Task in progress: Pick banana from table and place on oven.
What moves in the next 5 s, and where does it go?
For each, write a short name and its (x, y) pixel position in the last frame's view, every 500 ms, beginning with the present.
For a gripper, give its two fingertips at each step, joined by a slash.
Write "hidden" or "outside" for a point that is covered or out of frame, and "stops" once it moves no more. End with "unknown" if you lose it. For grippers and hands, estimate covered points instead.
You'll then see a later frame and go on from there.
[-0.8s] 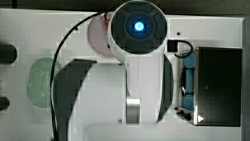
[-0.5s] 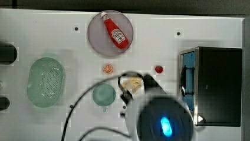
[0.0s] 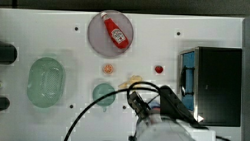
peeled yellow banana: (132, 84) hidden (132, 84) (132, 84) (132, 82) (136, 74) (140, 66) (147, 60) (176, 67) (204, 75) (221, 77)
gripper: (156, 124)/(137, 99) (145, 88)/(130, 71) (138, 92)/(127, 78) (137, 87)/(126, 75) (135, 96)/(127, 87) (134, 88)/(130, 84) (134, 86)/(130, 81) (146, 72)/(140, 63) (190, 75)/(184, 67) (220, 94)/(216, 87) (220, 93)/(212, 82)

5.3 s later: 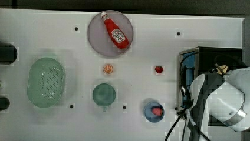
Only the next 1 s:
gripper: (221, 91)/(209, 77) (223, 96)/(205, 81) (179, 69)/(159, 52)

